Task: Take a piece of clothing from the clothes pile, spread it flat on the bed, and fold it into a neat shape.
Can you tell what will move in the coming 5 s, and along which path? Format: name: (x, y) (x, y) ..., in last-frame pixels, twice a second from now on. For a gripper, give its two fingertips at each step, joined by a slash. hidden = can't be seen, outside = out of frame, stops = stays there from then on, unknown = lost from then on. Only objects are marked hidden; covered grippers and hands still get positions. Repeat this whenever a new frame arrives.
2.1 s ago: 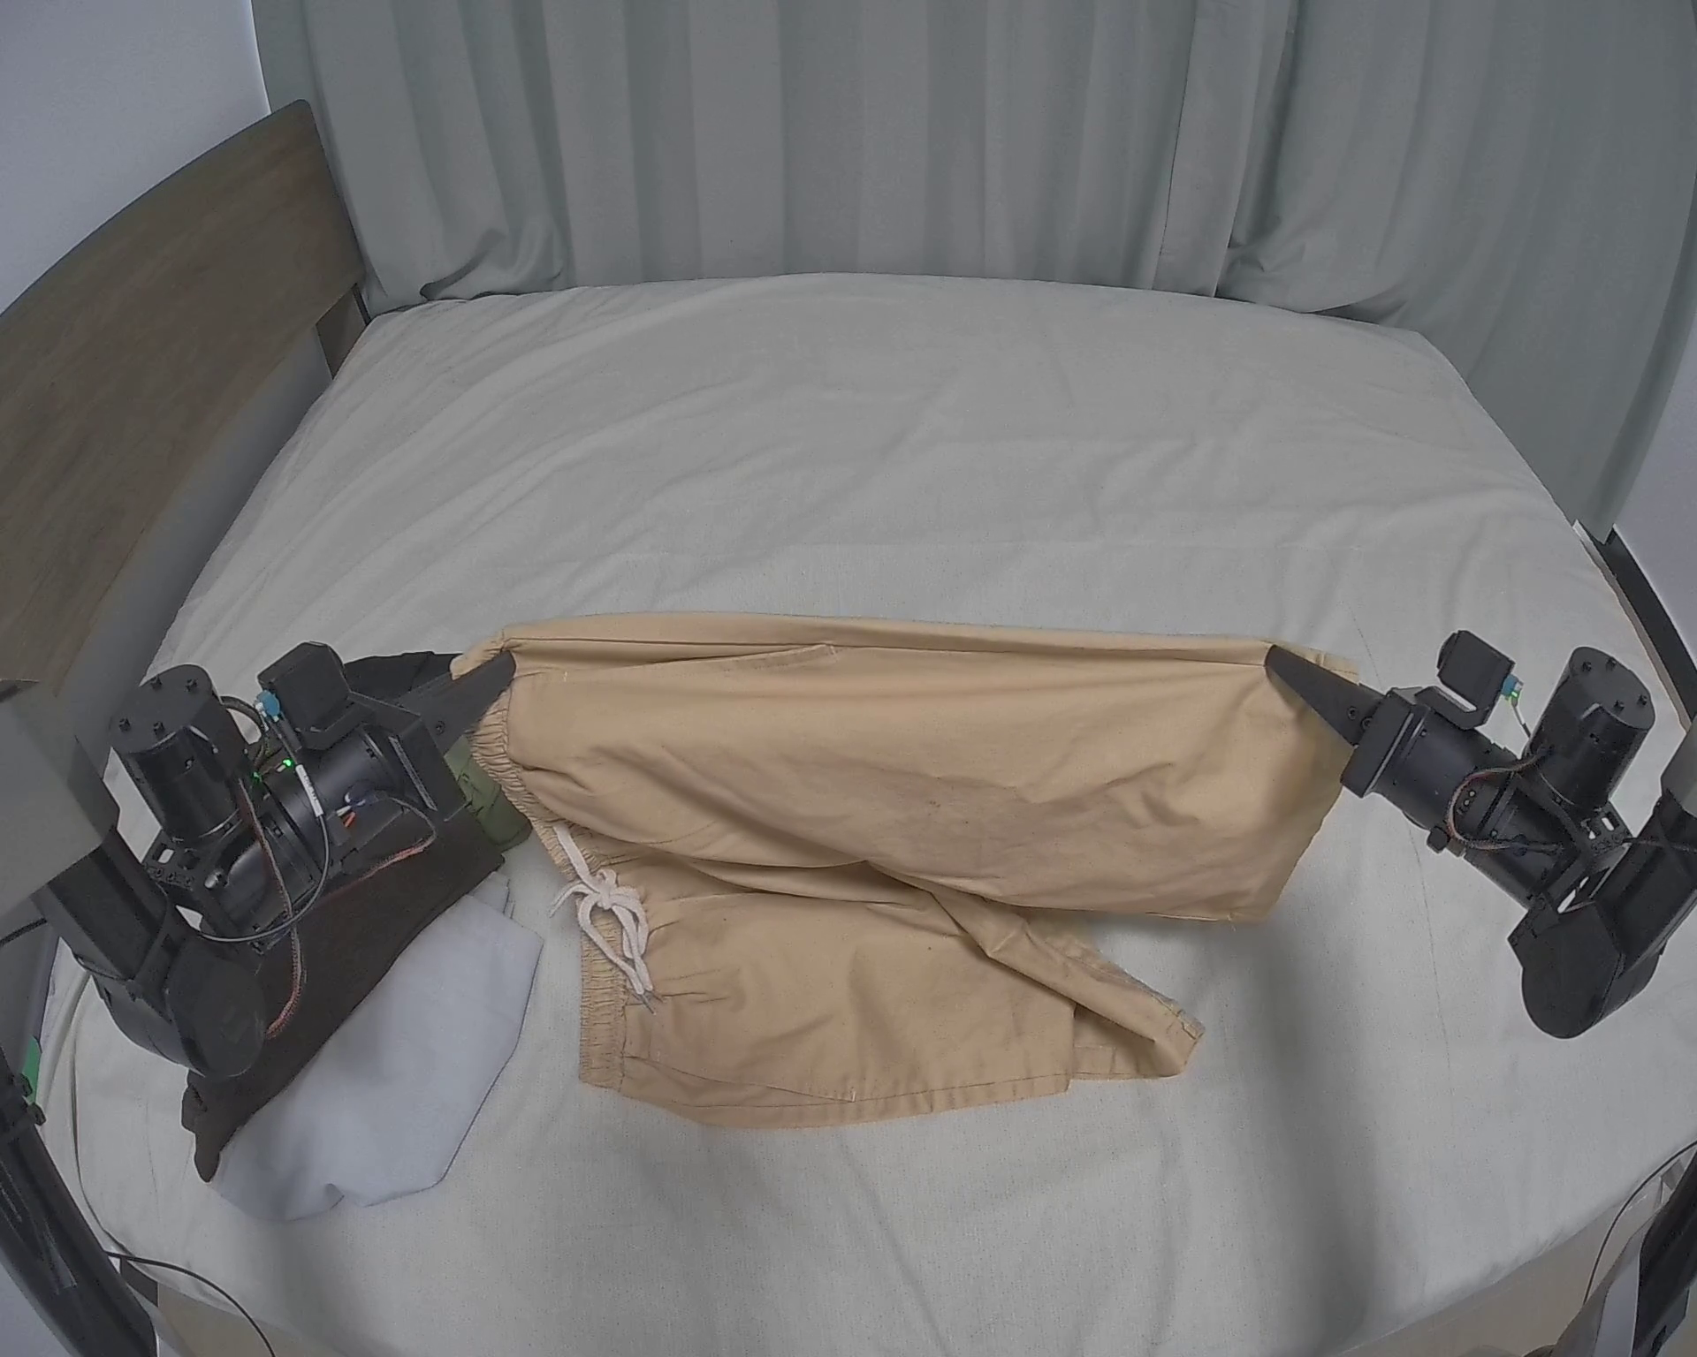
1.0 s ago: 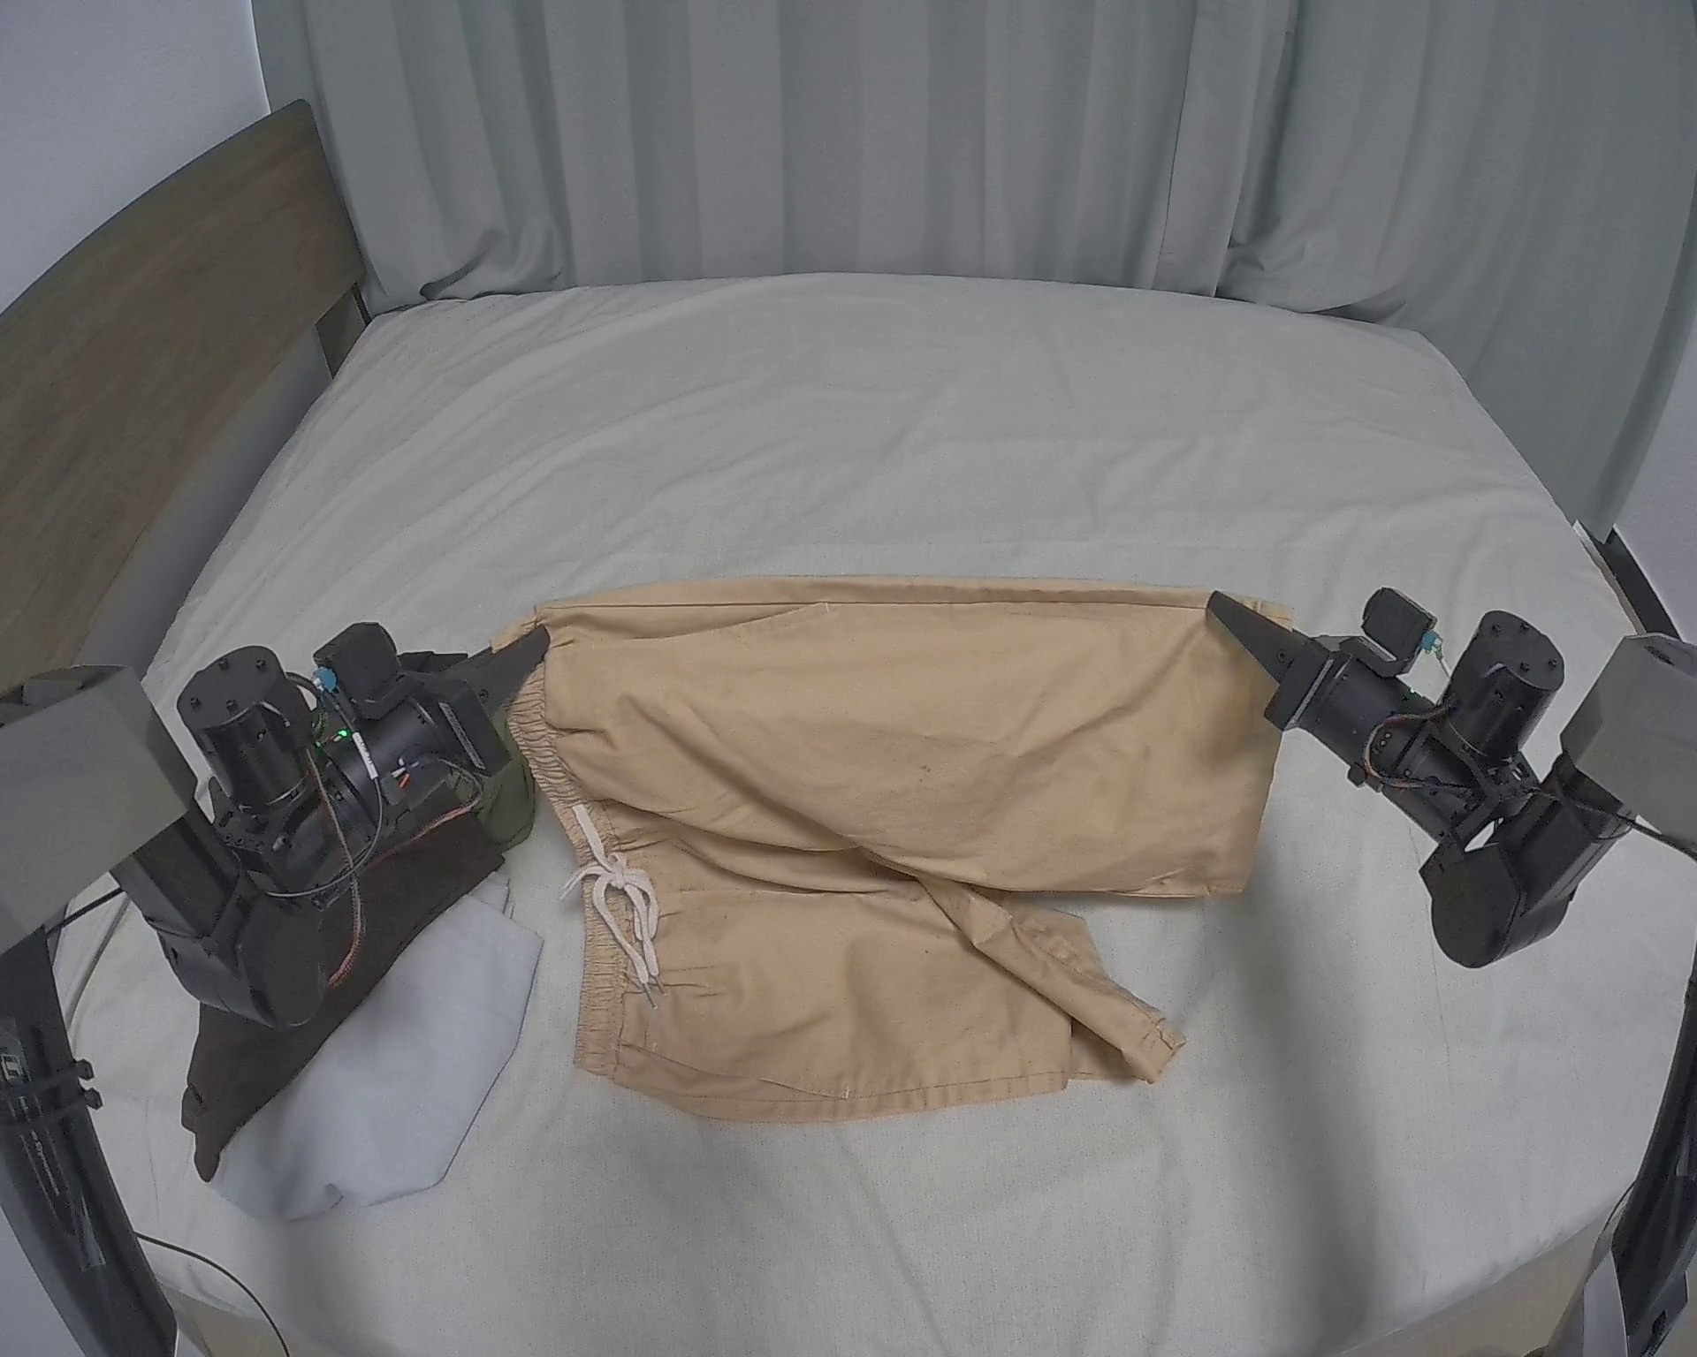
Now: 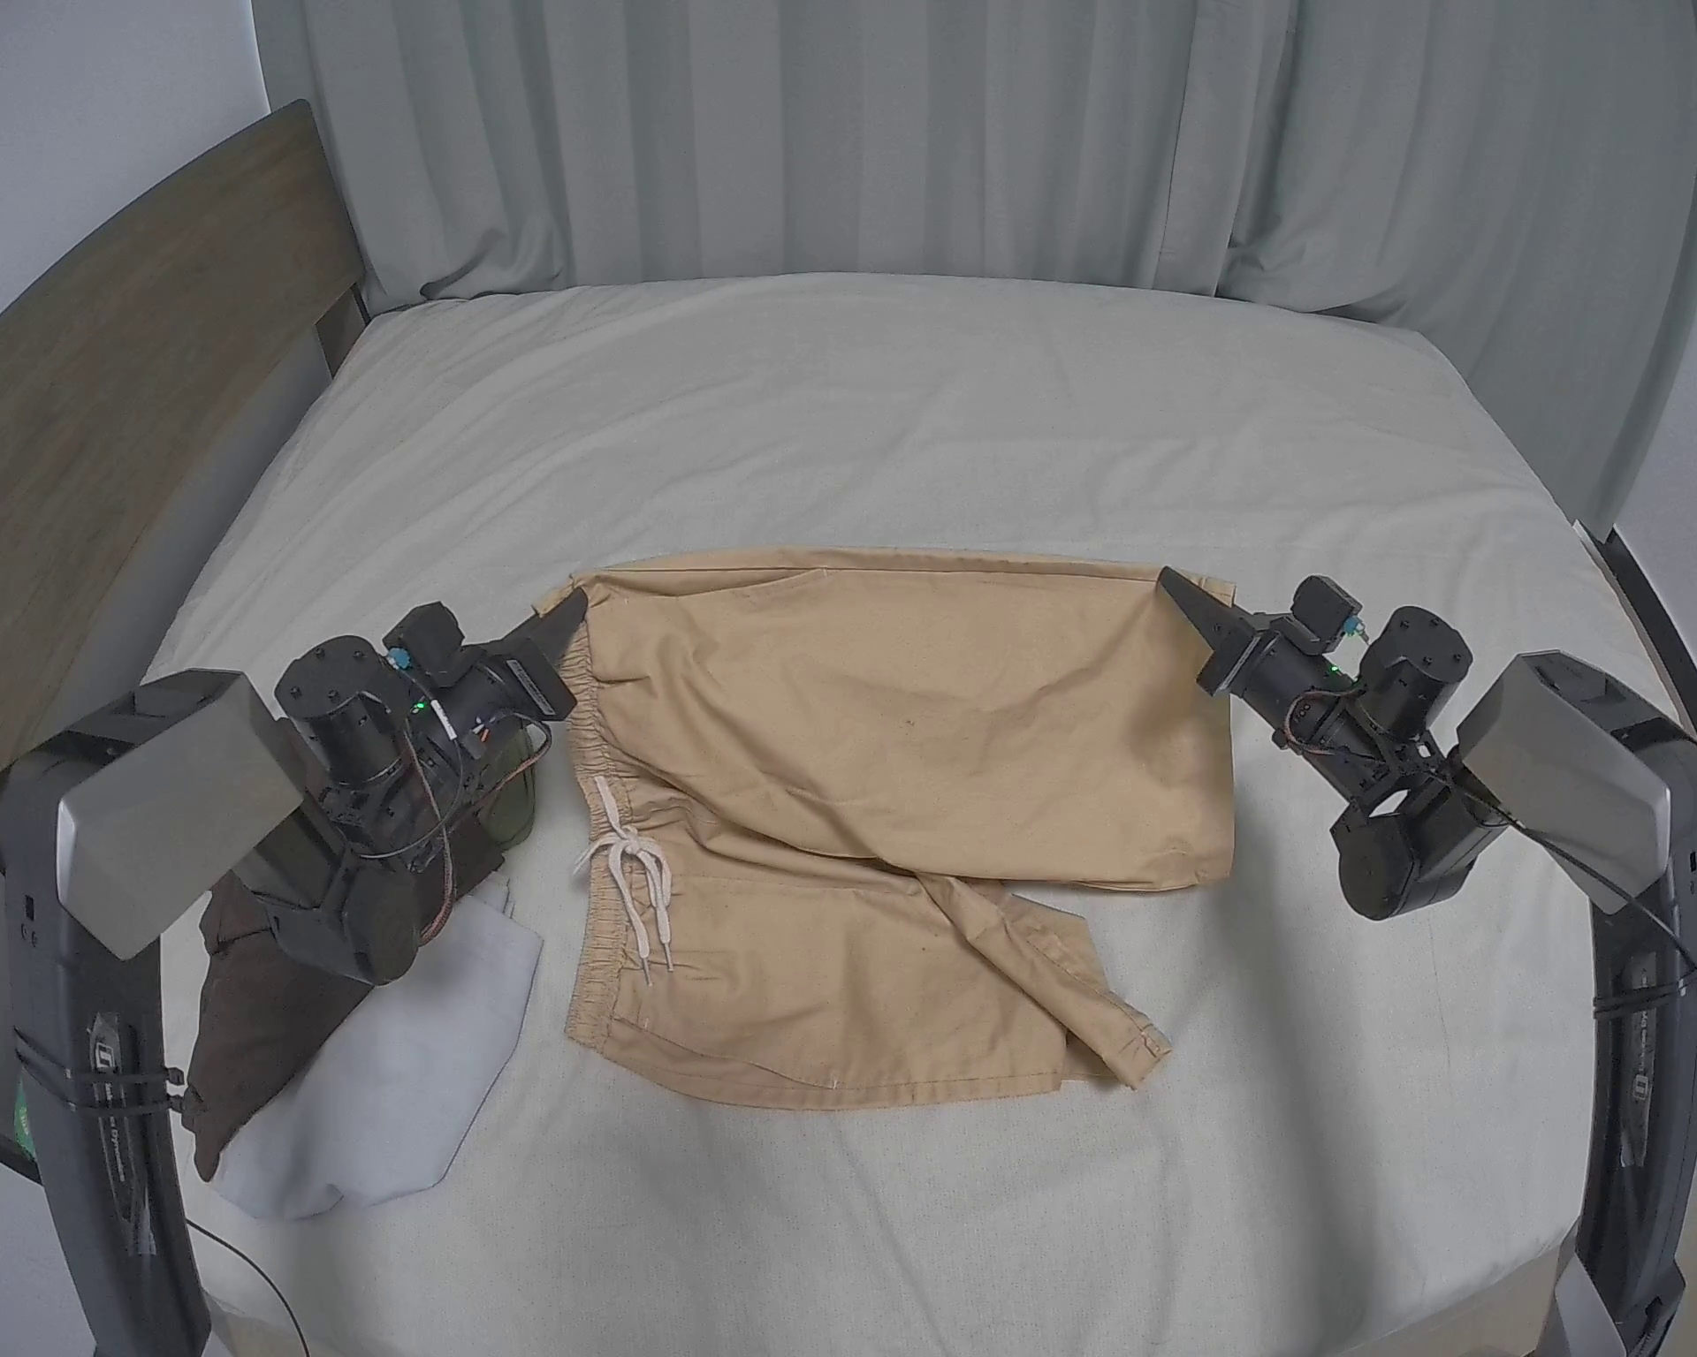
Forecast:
tan drawstring shorts: (875, 808) (877, 806) (875, 806) (871, 812) (854, 843) stops
robot's left gripper: (578, 603)/(583, 602) (581, 592)/(586, 590) (584, 604)/(588, 602) (585, 610)/(589, 609) (557, 636)/(628, 603) (558, 713)/(631, 682) (518, 752)/(591, 733) (504, 725)/(579, 731) (500, 747)/(580, 783) (505, 781)/(579, 869) (497, 809)/(569, 901)
robot's right gripper: (1168, 572)/(1171, 572) (1151, 561)/(1154, 561) (1147, 556)/(1150, 556) (1146, 543)/(1149, 544) (1123, 552)/(1184, 557) (1118, 602)/(1182, 607) (1159, 668)/(1223, 675) (1181, 727)/(1248, 736) (1176, 749)/(1242, 747) (1181, 815)/(1248, 795) (1162, 970)/(1232, 942)

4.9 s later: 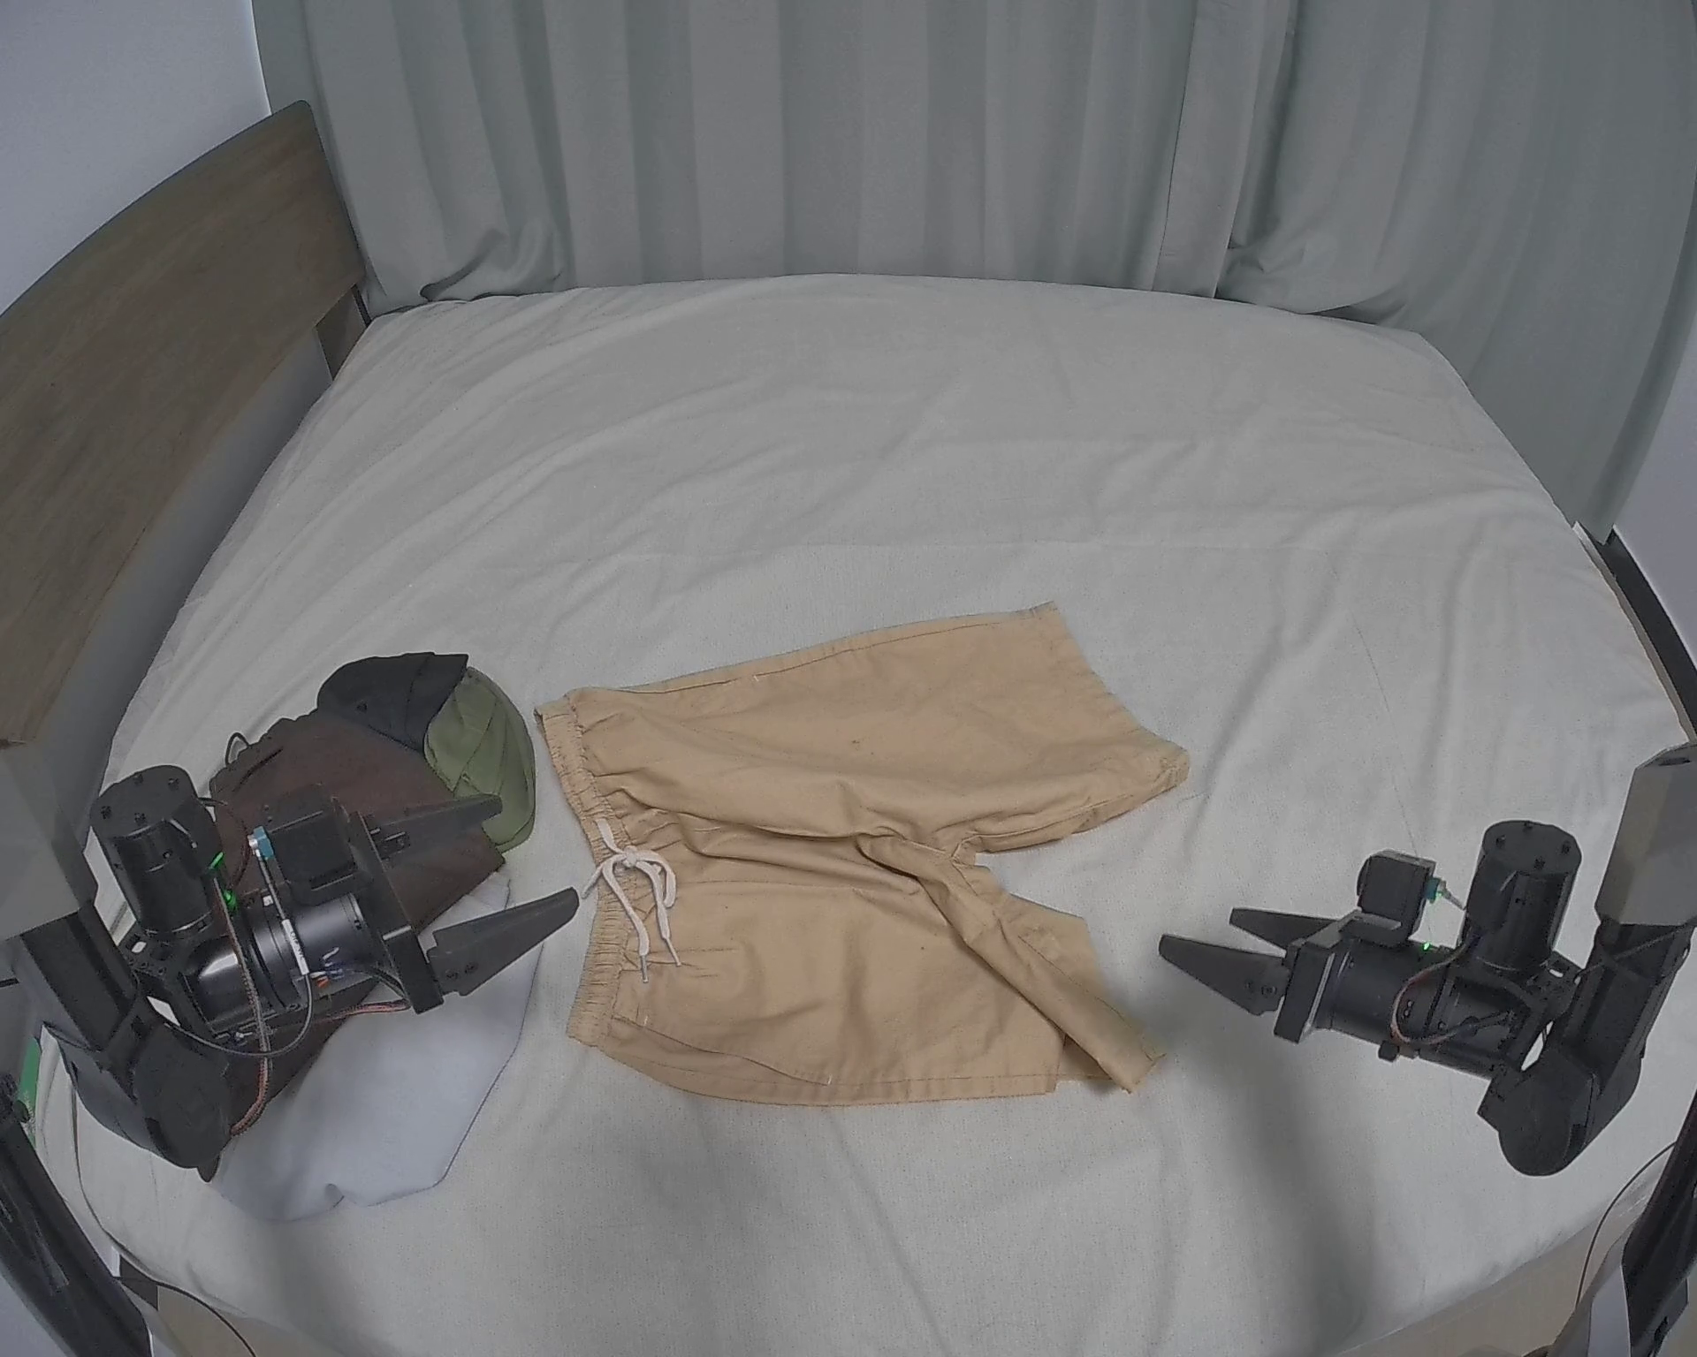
robot's right gripper: (1166, 937)/(1235, 910) (1140, 1038)/(1211, 1014) (1116, 1054)/(1185, 1045) (1137, 1050)/(1142, 1050) (1139, 1053)/(1142, 1053) (1153, 971)/(1156, 970) (1187, 888)/(1191, 888) (1201, 856)/(1205, 856) (1219, 828)/(1222, 828) (1209, 805)/(1213, 805) (1202, 787)/(1206, 787)

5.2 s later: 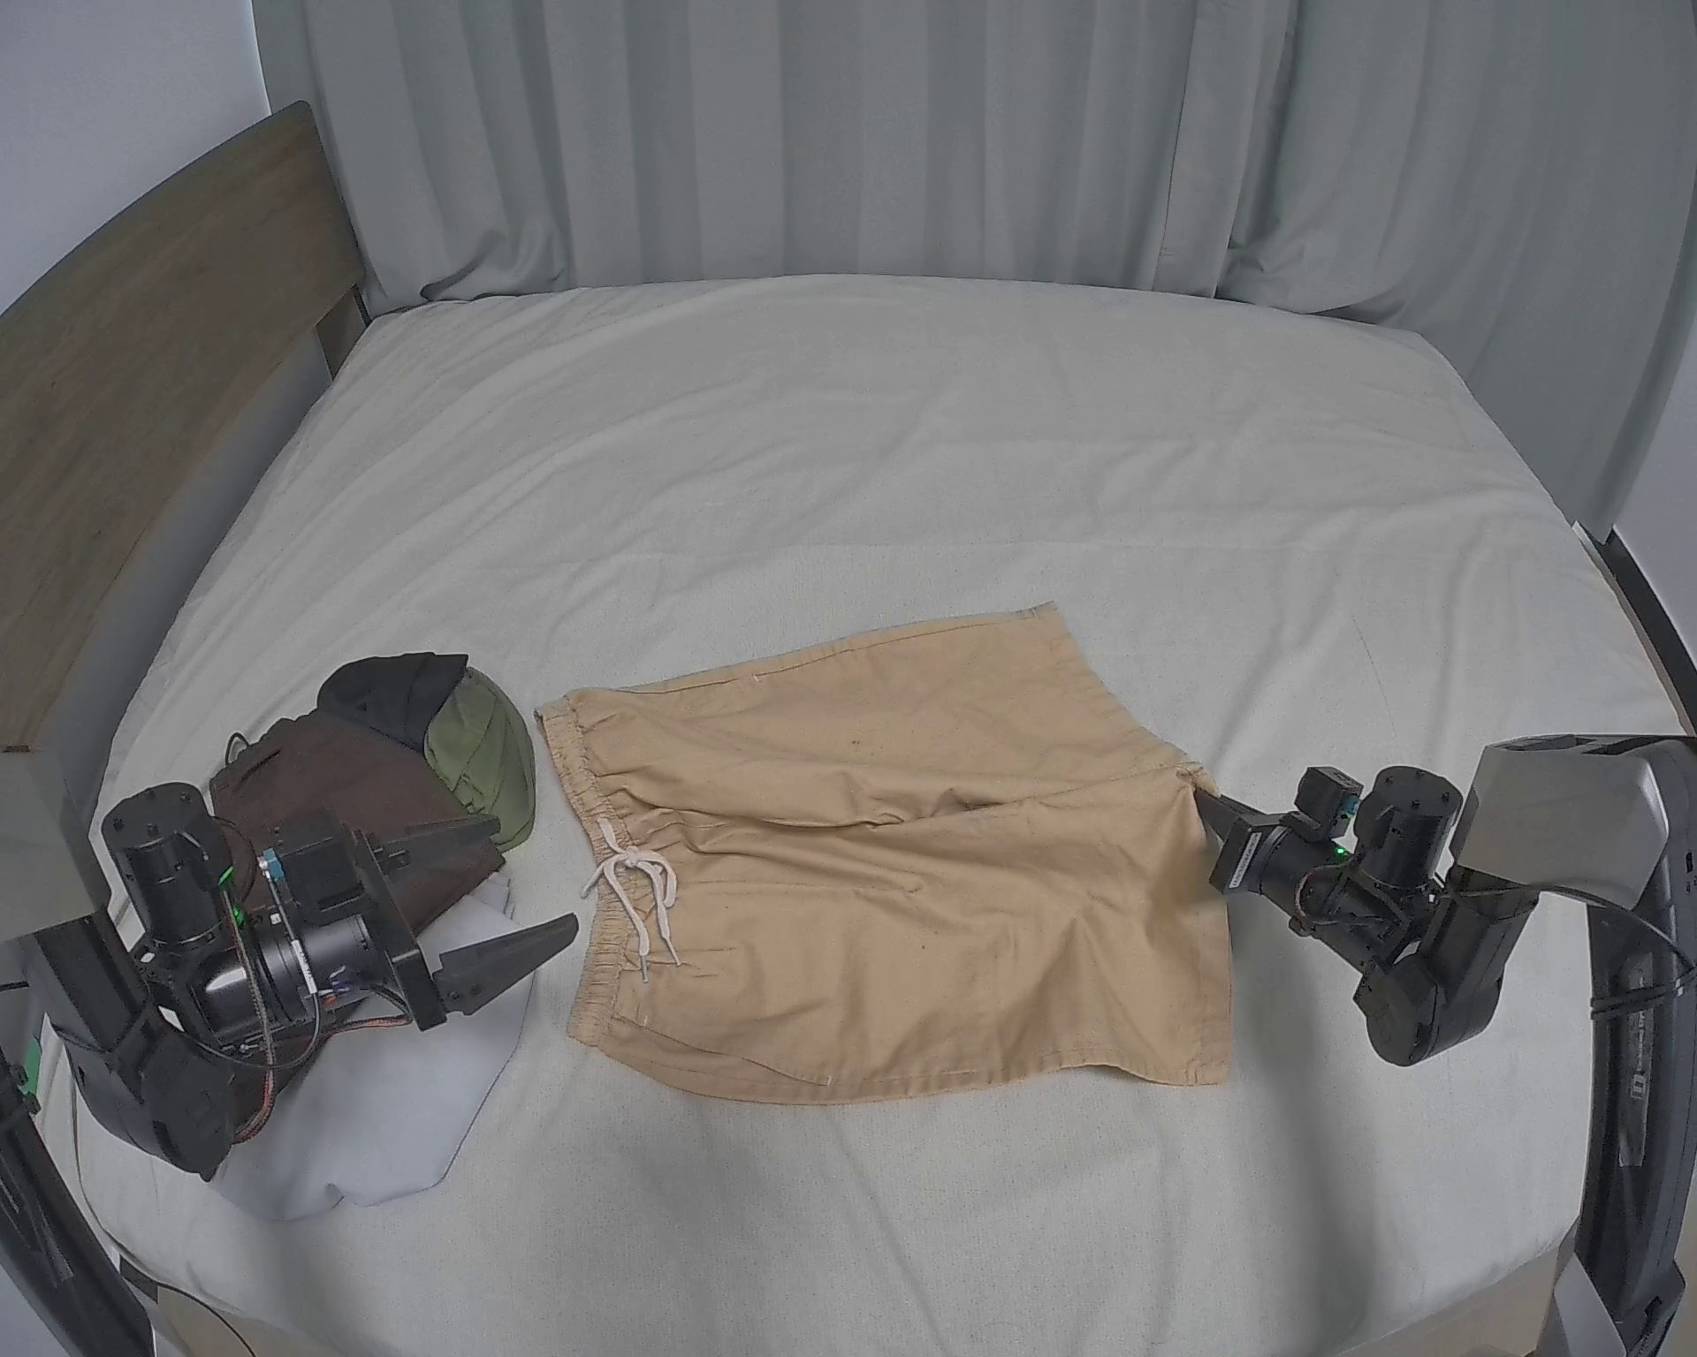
robot's left gripper: (498, 828)/(571, 925) (501, 834)/(574, 930) (507, 849)/(579, 943) (517, 893)/(586, 973) (526, 941)/(587, 977) (539, 988)/(603, 1014) (542, 1005)/(609, 1022) (575, 1025)/(640, 1016) (583, 1022)/(650, 1013) (613, 1019)/(619, 1019) (616, 1022)/(622, 1022)
robot's right gripper: (1199, 791)/(1203, 791) (1177, 789)/(1215, 788) (1155, 718)/(1239, 709) (1107, 794)/(1190, 766) (1102, 802)/(1185, 772) (1101, 814)/(1184, 784) (1092, 827)/(1176, 796) (1091, 828)/(1175, 797) (1090, 829)/(1174, 797) (1090, 832)/(1174, 800) (1104, 891)/(1187, 857)

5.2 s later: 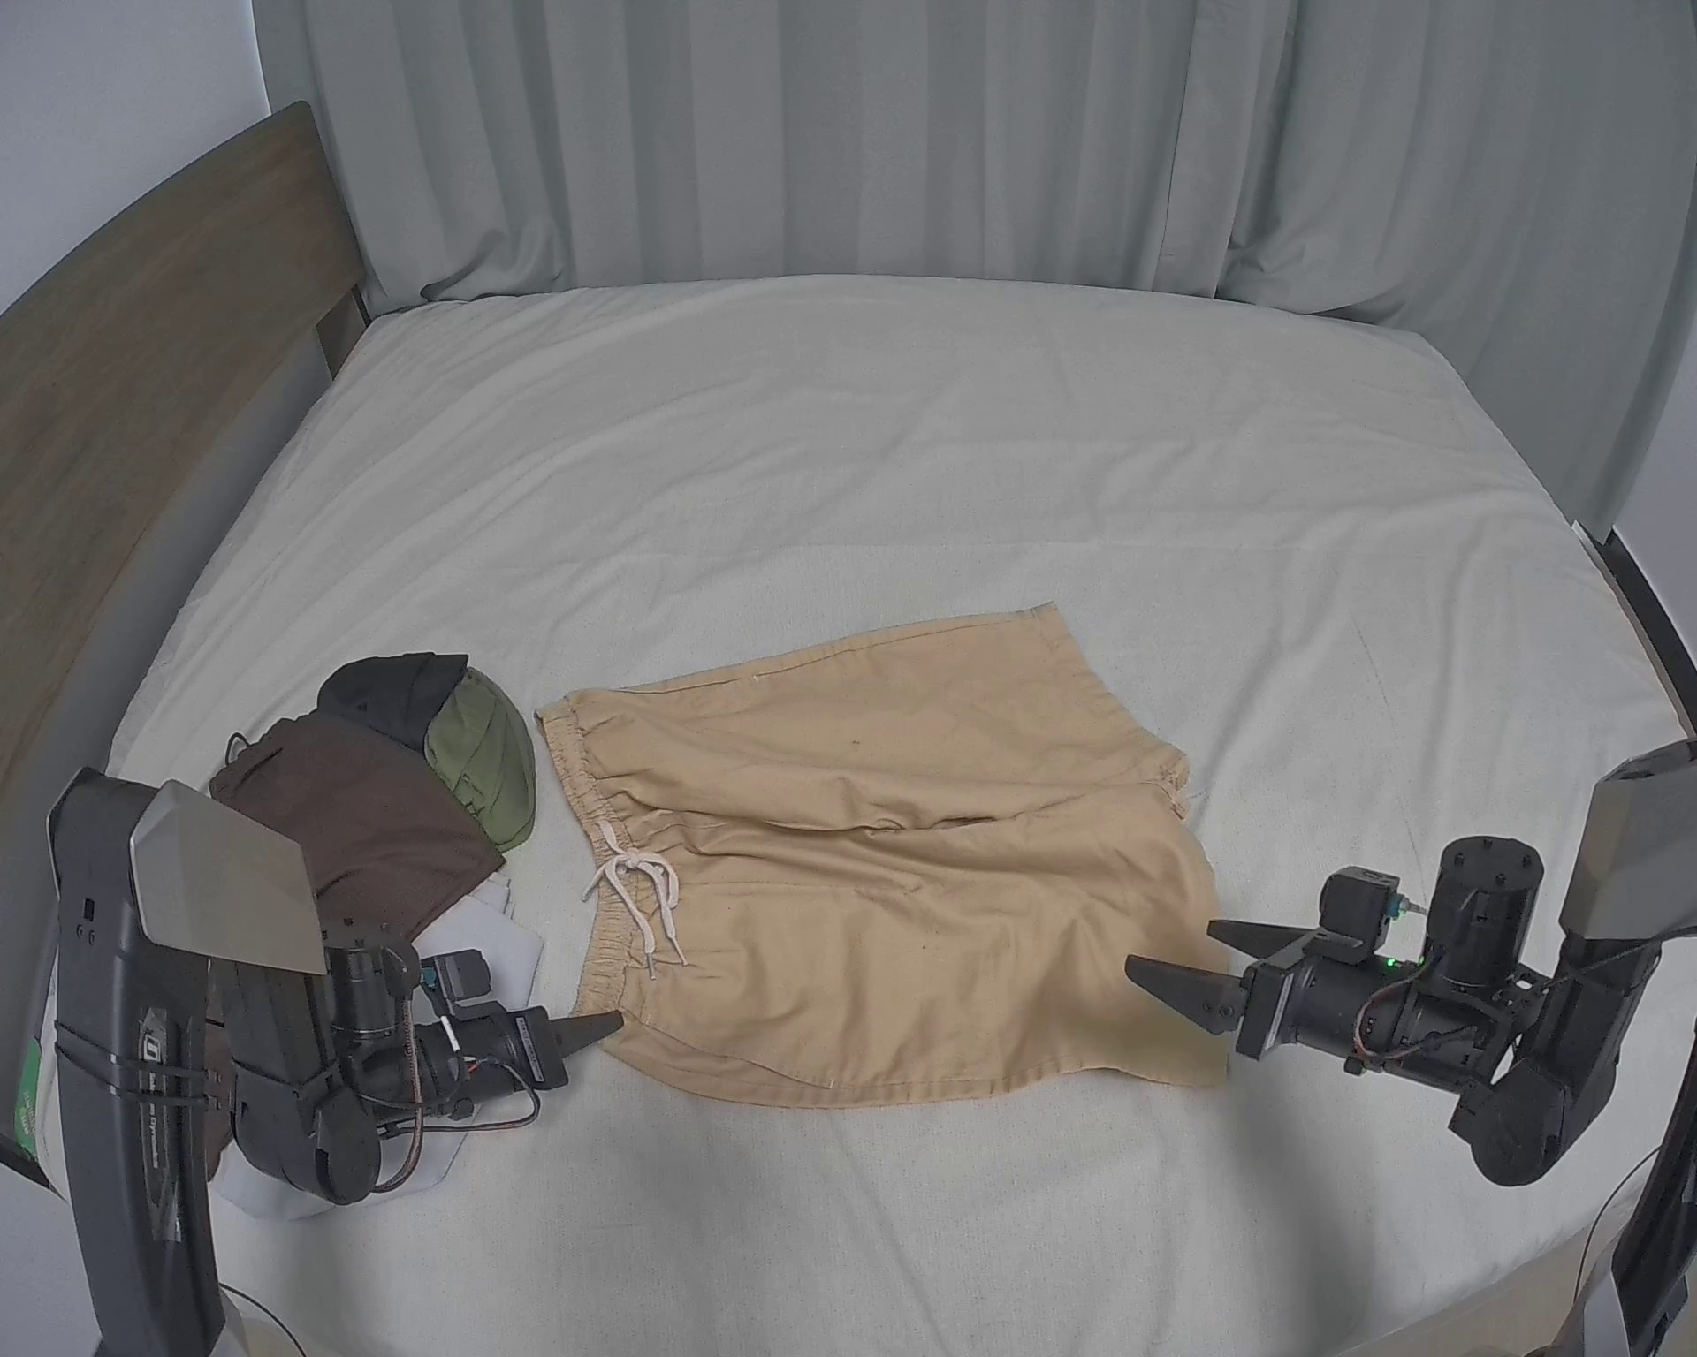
tan drawstring shorts: (888, 864) (888, 864) (888, 864) (888, 864) (888, 864) (888, 864) (888, 864) (888, 885) (888, 901) (888, 914) (888, 920)
robot's left gripper: (616, 1022)/(621, 1021) (615, 1022)/(620, 1022) (615, 1024)/(620, 1023) (616, 1027)/(621, 1026) (615, 1027)/(621, 1026) (615, 1027)/(620, 1027) (614, 1027)/(619, 1026) (589, 1055)/(595, 1056) (571, 1072)/(576, 1074) (570, 1101)/(575, 1104) (565, 1102)/(584, 1113)
robot's right gripper: (1130, 956)/(1211, 921) (1170, 1050)/(1249, 1027) (1173, 1080)/(1252, 1061) (1170, 1061)/(1243, 1064) (1154, 1055)/(1225, 1061) (1188, 1061)/(1192, 1061) (1188, 1062)/(1192, 1062) (1197, 1090)/(1201, 1089) (1217, 1111)/(1222, 1110) (1225, 1132)/(1229, 1131) (1208, 1134)/(1244, 1117)

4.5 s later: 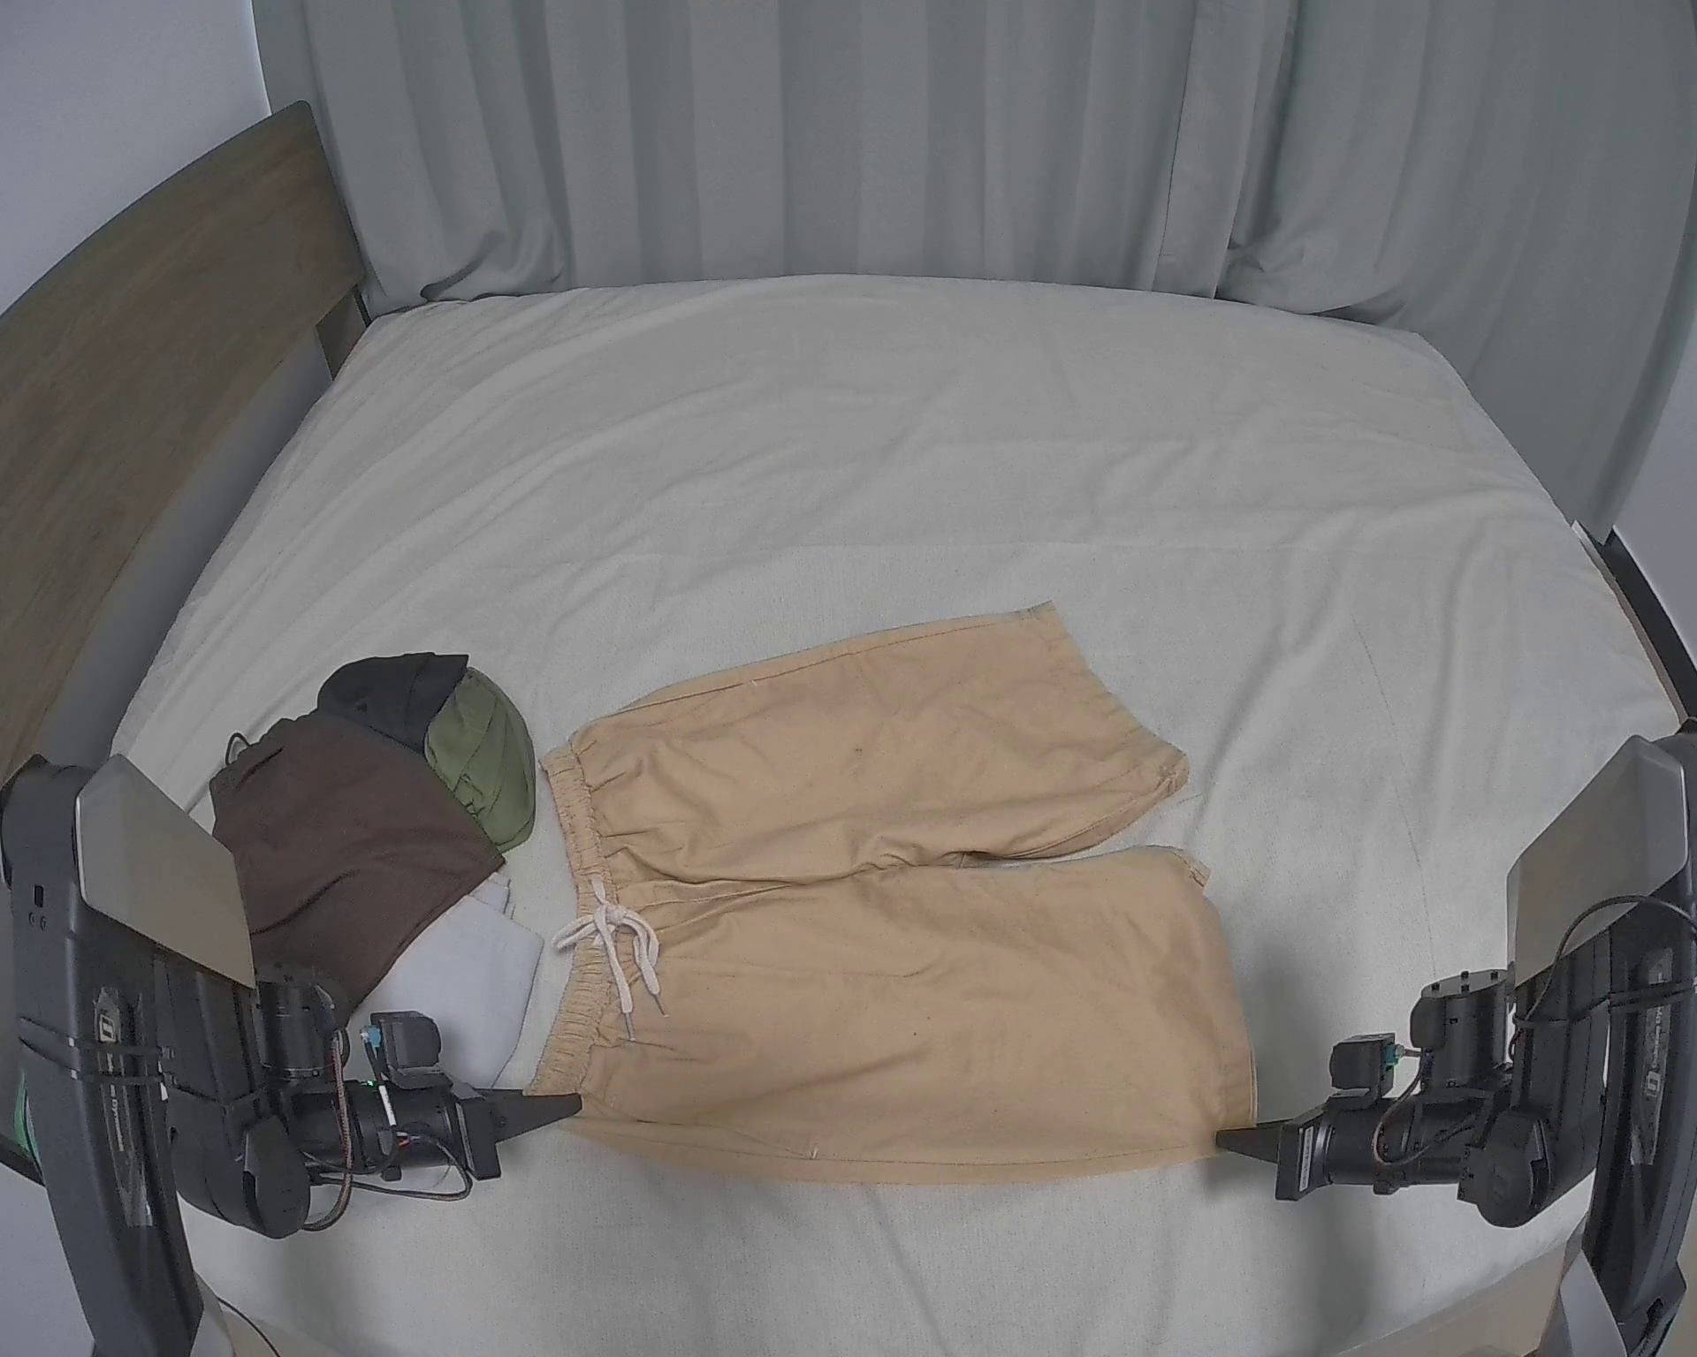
robot's left gripper: (570, 1101)/(575, 1104) (565, 1102)/(584, 1113) (529, 1054)/(583, 1090) (523, 999)/(575, 1043) (525, 995)/(578, 1040) (525, 996)/(578, 1040) (526, 996)/(579, 1040) (528, 1001)/(580, 1044) (524, 1006)/(577, 1049) (519, 1032)/(572, 1075) (529, 1068)/(586, 1103)
robot's right gripper: (1225, 1132)/(1229, 1131) (1208, 1134)/(1244, 1117) (1182, 1036)/(1254, 1009) (1184, 908)/(1257, 901) (1171, 873)/(1235, 897) (1148, 848)/(1202, 887) (1154, 820)/(1207, 861) (1184, 793)/(1235, 834) (1166, 849)/(1227, 873) (1140, 918)/(1211, 914) (1131, 920)/(1203, 913)

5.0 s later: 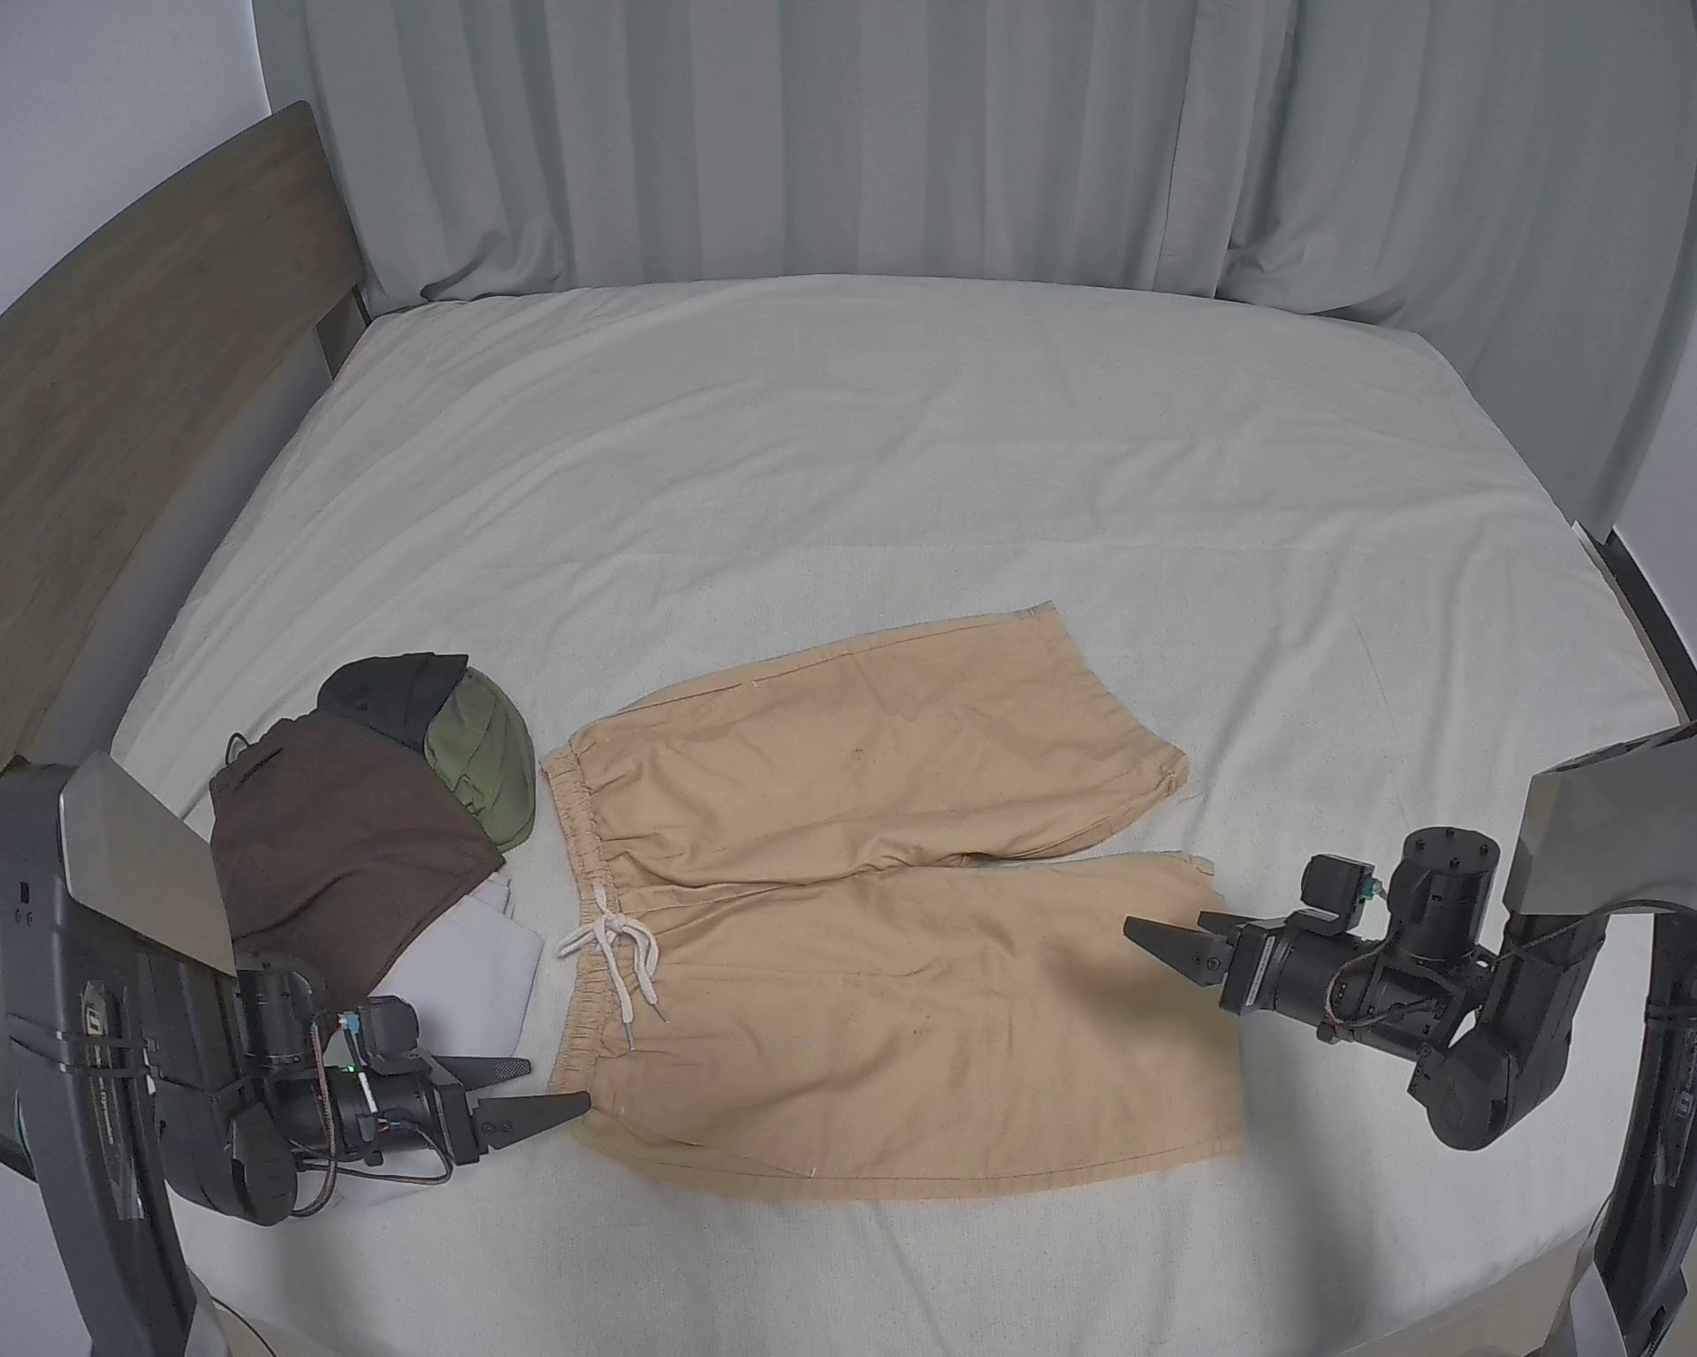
robot's left gripper: (529, 1068)/(586, 1103) (547, 1086)/(608, 1118) (555, 1088)/(606, 1115) (579, 1104)/(584, 1107) (581, 1105)/(585, 1108) (581, 1105)/(585, 1107) (581, 1106)/(586, 1108) (582, 1106)/(587, 1109) (582, 1105)/(587, 1108) (576, 1140)/(581, 1143) (575, 1146)/(579, 1149)
robot's right gripper: (1131, 920)/(1203, 913) (1130, 918)/(1202, 910) (1130, 917)/(1202, 910) (1134, 920)/(1206, 911) (1166, 1051)/(1238, 1018) (1182, 1123)/(1254, 1088) (1175, 1150)/(1242, 1119) (1175, 1137)/(1232, 1112) (1205, 1131)/(1209, 1129) stops

